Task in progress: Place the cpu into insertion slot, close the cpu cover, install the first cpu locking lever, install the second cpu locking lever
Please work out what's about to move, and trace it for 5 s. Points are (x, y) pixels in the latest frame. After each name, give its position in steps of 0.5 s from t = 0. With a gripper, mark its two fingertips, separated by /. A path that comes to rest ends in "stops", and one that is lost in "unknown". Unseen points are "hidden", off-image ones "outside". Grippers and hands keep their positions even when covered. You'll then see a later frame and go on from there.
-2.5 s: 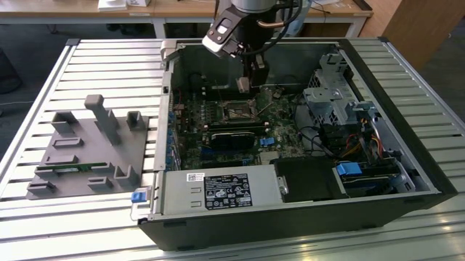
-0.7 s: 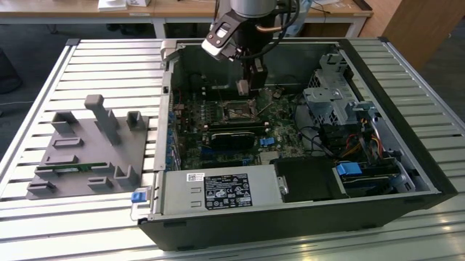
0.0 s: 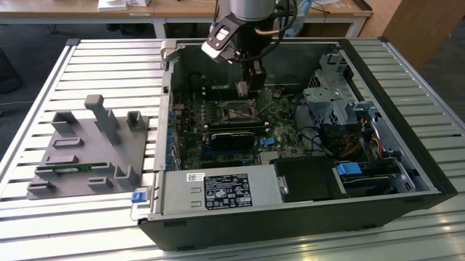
square silver CPU: (246, 88) (245, 89) (245, 90) (244, 91) (243, 93) (242, 94) (241, 95) (240, 97) (239, 98) stops
gripper: (251, 102)/(247, 88) (251, 103)/(247, 89) (250, 104)/(246, 90) (250, 105)/(246, 91) (249, 106)/(245, 93) (248, 107)/(244, 94) (246, 108)/(243, 95) (245, 110)/(242, 97) stops

